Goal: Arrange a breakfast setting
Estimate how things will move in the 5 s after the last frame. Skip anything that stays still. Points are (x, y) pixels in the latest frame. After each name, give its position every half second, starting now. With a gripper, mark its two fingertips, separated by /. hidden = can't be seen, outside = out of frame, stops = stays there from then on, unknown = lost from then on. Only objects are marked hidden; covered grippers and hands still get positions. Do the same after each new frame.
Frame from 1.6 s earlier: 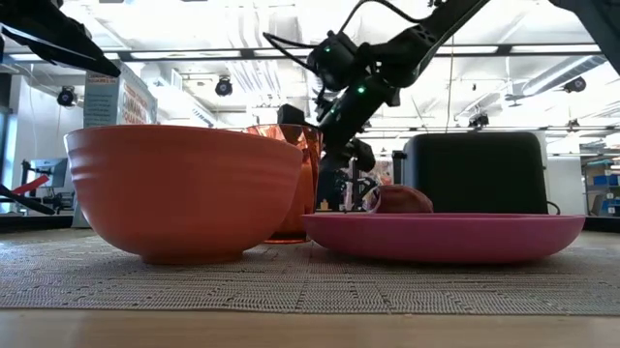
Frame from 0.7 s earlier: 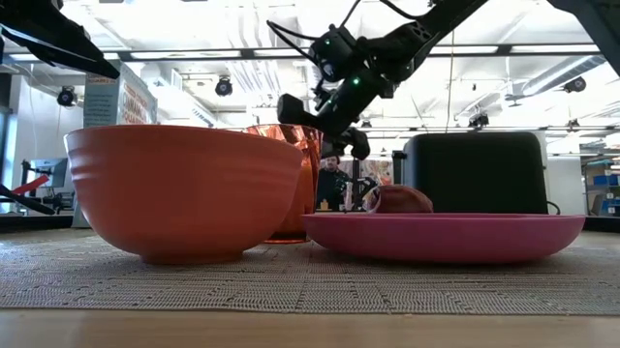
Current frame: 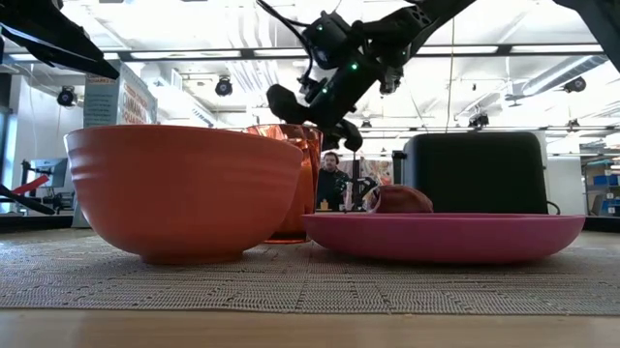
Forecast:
gold utensil: hidden hidden hidden hidden hidden hidden hidden hidden (272, 112) (230, 40) (209, 13)
robot's left gripper: (118, 74)/(103, 56) (118, 74)/(103, 56) (118, 73)/(103, 56) (119, 74)/(105, 57) (119, 74)/(105, 57) (119, 74)/(105, 57) (119, 74)/(105, 57) (127, 62)/(114, 47) (140, 41)/(132, 28) (157, 27)/(156, 5) (183, 15)/outside
robot's right gripper: (282, 148)/(299, 155) (288, 142)/(307, 146) (287, 166)/(306, 168) (294, 170)/(309, 170) (296, 165)/(304, 165) (297, 161)/(299, 161) (301, 129)/(303, 129) (291, 94)/(293, 95) (285, 82)/(286, 83) (248, 12)/(249, 15) outside

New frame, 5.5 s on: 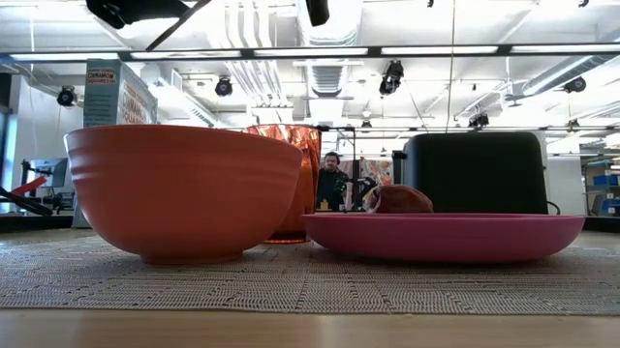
gold utensil: (200, 6) (191, 6) (188, 7) (184, 27) (180, 47) (163, 76) (94, 135) (78, 154) (140, 114) (189, 82) hidden
robot's left gripper: (191, 11)/outside (202, 12)/outside (208, 12)/outside (207, 6)/(206, 5) (209, 4)/(209, 4) (179, 94)/(180, 94) (103, 194)/(104, 193) (98, 171)/(99, 170) (80, 161)/(81, 161) (171, 61)/(173, 61) (157, 93)/(161, 95)
robot's right gripper: outside outside outside outside outside (307, 16)/(316, 35) (327, 48)/(335, 62) (353, 73)/(360, 84) (357, 76)/(361, 85) (384, 92)/(385, 97) (384, 92)/(385, 97)

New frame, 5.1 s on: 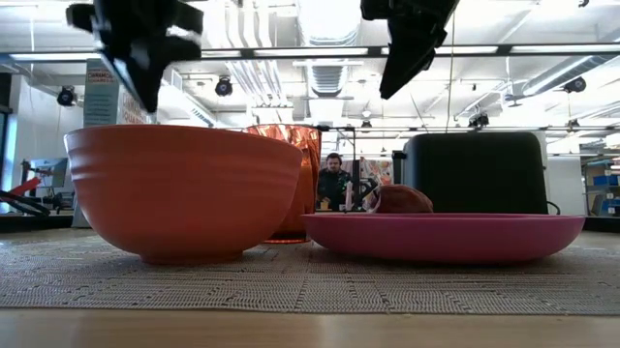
gold utensil: hidden (68, 240) (68, 240) (68, 240) (68, 240) (68, 240) (68, 240) (68, 240) (77, 234) (85, 229) (93, 205)
robot's left gripper: (147, 108)/(151, 110) (116, 129)/(119, 131) (85, 155)/(85, 158) (59, 209)/(51, 214) (82, 203)/(73, 209) (86, 183)/(81, 186) (100, 220)/(95, 226) (104, 238)/(101, 243) (103, 239)/(102, 239) (91, 233)/(93, 233) (79, 220)/(82, 219)

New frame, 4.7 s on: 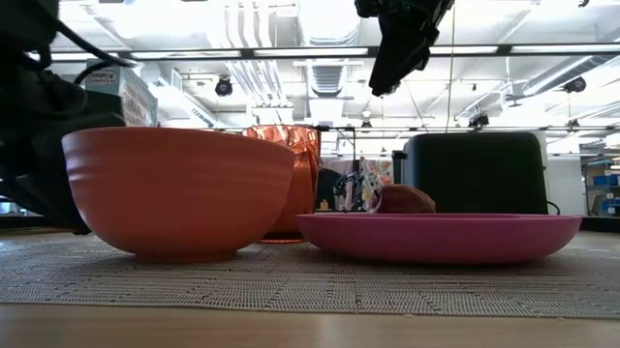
gold utensil: (87, 229) (97, 189) hidden hidden (124, 246) (124, 246) (129, 246) (124, 246) (103, 241) (61, 228) (44, 232)
orange bowl: (178, 192) (178, 192) (178, 192) (181, 192) (184, 192) (190, 192) (198, 192) (200, 192) (186, 193) (151, 193) (137, 193)
pink plate: (439, 237) (439, 237) (439, 237) (439, 237) (439, 237) (439, 237) (443, 237) (444, 237) (428, 237) (387, 238) (371, 238)
shiny orange cup: (281, 184) (281, 184) (281, 184) (281, 184) (281, 184) (281, 184) (285, 184) (286, 184) (278, 184) (255, 184) (246, 184)
reddish-brown food item: (402, 211) (402, 211) (402, 211) (402, 211) (402, 211) (402, 211) (405, 211) (406, 211) (399, 211) (380, 211) (373, 211)
grey woven placemat: (313, 273) (313, 273) (313, 273) (313, 273) (313, 273) (313, 273) (317, 272) (317, 272) (310, 273) (293, 275) (286, 276)
robot's left gripper: (82, 232)/(85, 232) (104, 192)/(107, 191) (123, 195)/(128, 192) (107, 209)/(118, 203) (81, 228)/(98, 217) (89, 248)/(101, 243) (102, 253)/(107, 252) (98, 255)/(99, 255) (72, 255)/(73, 254) (32, 223)/(33, 223) outside

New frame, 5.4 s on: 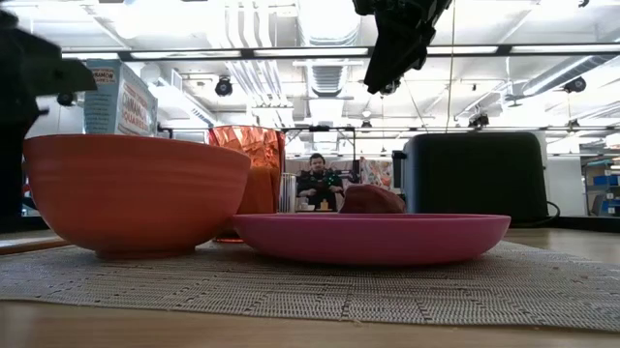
gold utensil: (44, 245) (44, 245) (51, 247) (59, 249) (70, 249) (76, 248) stops
orange bowl: (137, 193) (138, 193) (158, 193) (177, 193) (190, 194) (197, 194) stops
pink plate: (371, 238) (372, 238) (387, 237) (402, 236) (409, 235) stops
shiny orange cup: (246, 184) (246, 184) (251, 184) (256, 184) (264, 184) stops
grey woven placemat: (286, 276) (286, 275) (293, 272) (300, 269) (306, 266) stops
robot's left gripper: outside/(2, 218) outside outside outside outside (22, 212)/(22, 212) (48, 114)/(48, 114) (49, 42)/(49, 42) (65, 87)/(65, 87) stops
robot's right gripper: (368, 85)/(371, 92) (368, 85)/(371, 92) (368, 85)/(371, 92) (368, 85)/(371, 92) (368, 85)/(371, 92) (368, 85)/(371, 92) (367, 84)/(370, 91) (366, 89)/(370, 95) (387, 76)/(394, 84) (450, 113)/(456, 119) (480, 154)/(484, 158)

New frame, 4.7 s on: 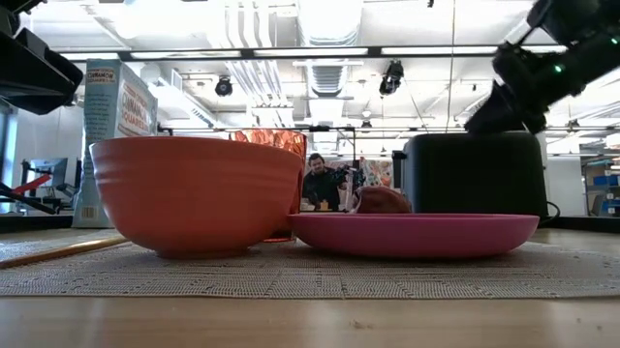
robot's left gripper: (65, 83)/(65, 83) (65, 84)/(65, 84) (64, 87)/(64, 87) (64, 84)/(64, 84) (55, 76)/(55, 76) (41, 88)/(41, 88) (90, 81)/(90, 81) (145, 105)/(145, 105) stops
robot's right gripper: (463, 126)/(468, 131) (484, 165)/(488, 168) stops

